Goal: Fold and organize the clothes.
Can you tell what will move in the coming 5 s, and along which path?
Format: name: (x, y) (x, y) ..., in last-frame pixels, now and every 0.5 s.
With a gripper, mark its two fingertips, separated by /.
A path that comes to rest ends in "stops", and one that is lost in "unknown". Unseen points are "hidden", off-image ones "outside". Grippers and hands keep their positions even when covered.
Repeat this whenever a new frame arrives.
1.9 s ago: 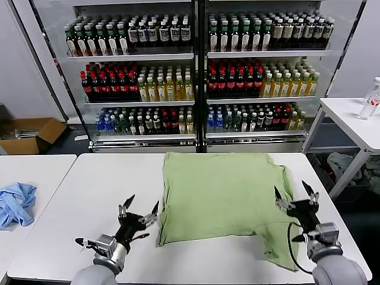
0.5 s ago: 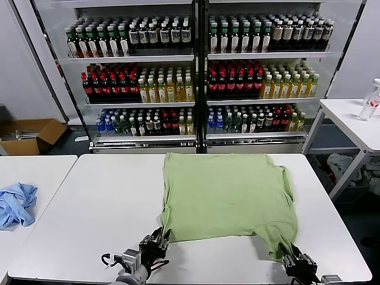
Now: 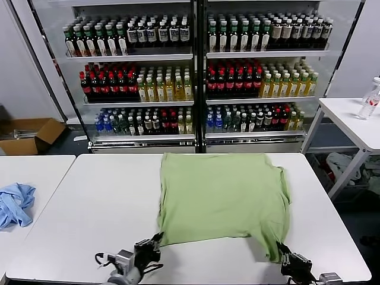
green polo shirt: (225, 199) (206, 209) (203, 199) (203, 194) (203, 194) (203, 194) (203, 194) (200, 200) (196, 211) (195, 218) (195, 219)
robot's left gripper: (156, 236)/(158, 237) (123, 240)/(125, 241) (127, 211)/(129, 212) (137, 194)/(139, 195) (130, 186)/(139, 188) (126, 202)/(146, 207) (130, 215)/(141, 218) (136, 218)/(137, 218) (121, 230)/(122, 230) (119, 239)/(123, 240) (120, 202)/(138, 208)
robot's right gripper: (274, 247)/(272, 247) (275, 243)/(273, 244) (273, 207)/(272, 207) (267, 197)/(266, 197) (272, 200)/(260, 202) (280, 214)/(256, 217) (267, 218)/(257, 219) (263, 219)/(261, 219) (263, 237)/(261, 237) (268, 232)/(259, 233) (269, 189)/(246, 191)

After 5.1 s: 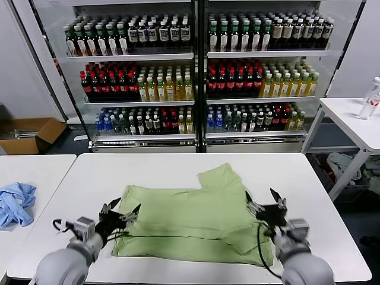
green polo shirt: (195, 220) (195, 220) (195, 220) (195, 220) (195, 220) (194, 219) (191, 225) (190, 231) stops
robot's left gripper: (121, 197)/(141, 203) (123, 181)/(143, 186) (117, 184)/(135, 188) (118, 185)/(134, 189) (127, 189)/(132, 191) (127, 185)/(128, 186) (122, 195)/(123, 196) (121, 206)/(122, 207) (120, 213)/(123, 215) (113, 216)/(130, 220) (114, 225)/(131, 224)
robot's right gripper: (266, 183)/(242, 185) (252, 163)/(231, 164) (238, 161)/(220, 162) (234, 166)/(219, 167) (228, 167)/(224, 167) (232, 162)/(231, 162) (245, 184)/(243, 184) (256, 207)/(254, 207) (262, 223)/(257, 224) (272, 218)/(250, 220) (274, 215)/(247, 218)

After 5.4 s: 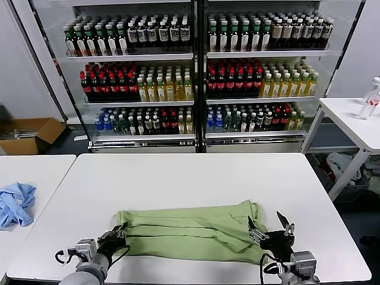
green polo shirt: (190, 233) (152, 227) (144, 226) (156, 226) (163, 227) (163, 227) (161, 227) (131, 224) (88, 207) (130, 214) (161, 220)
robot's left gripper: (121, 224)/(127, 224) (80, 203)/(82, 203) (111, 199)/(113, 199) (166, 203)/(168, 203) (168, 199)/(181, 201) (123, 215)/(145, 216) (126, 220)/(138, 220) (112, 212)/(114, 212) (63, 179)/(65, 179) (155, 206)/(157, 206) (180, 191)/(190, 192)

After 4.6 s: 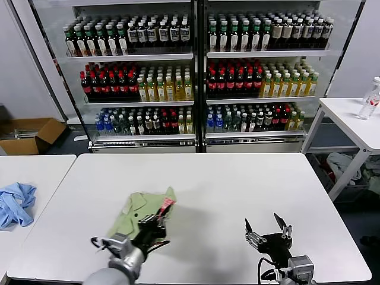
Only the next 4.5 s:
green polo shirt: (143, 217) (166, 220) (166, 220) (166, 220) (173, 218) (200, 215) stops
robot's left gripper: (165, 206)/(167, 206) (178, 188)/(191, 190) (106, 175)/(131, 181) (69, 168)/(97, 173) (66, 169)/(94, 173) (87, 171)/(113, 177) (100, 169)/(126, 176) (108, 165)/(133, 173) (107, 163)/(132, 171) (103, 162)/(128, 169)
robot's right gripper: (274, 215)/(246, 219) (271, 210)/(244, 215) (231, 209)/(208, 213) (204, 218)/(189, 220) (205, 207)/(203, 208) (242, 205)/(235, 206) (273, 193)/(250, 196) (299, 178)/(272, 180) (302, 174)/(275, 176) (306, 171)/(279, 174)

